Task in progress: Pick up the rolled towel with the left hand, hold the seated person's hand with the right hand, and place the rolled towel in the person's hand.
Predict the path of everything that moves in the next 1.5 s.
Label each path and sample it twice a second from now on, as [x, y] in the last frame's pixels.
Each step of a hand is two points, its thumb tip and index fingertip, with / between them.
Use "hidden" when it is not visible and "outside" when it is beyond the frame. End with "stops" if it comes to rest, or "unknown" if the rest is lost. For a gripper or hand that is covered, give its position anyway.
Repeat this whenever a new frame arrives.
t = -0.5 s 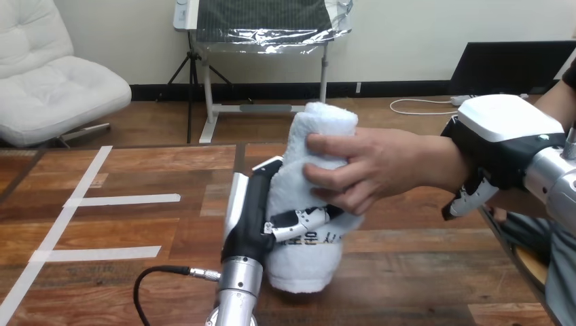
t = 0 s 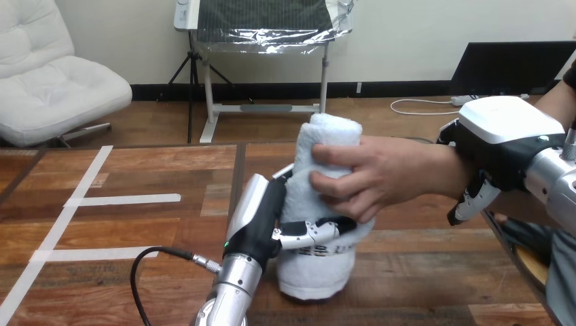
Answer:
rolled white towel: [322, 207] [332, 209] [339, 210] [345, 213]
left robot hand: [355, 223]/[322, 167] [367, 229]/[327, 161] [372, 227]/[330, 156] [377, 231]/[337, 156]
right robot hand: [452, 222]/[438, 142] [455, 225]/[425, 139] [455, 227]/[423, 132] [455, 227]/[423, 133]
person's hand: [342, 149]/[312, 151] [350, 150]/[321, 154] [359, 150]/[332, 151] [368, 152]/[342, 154]

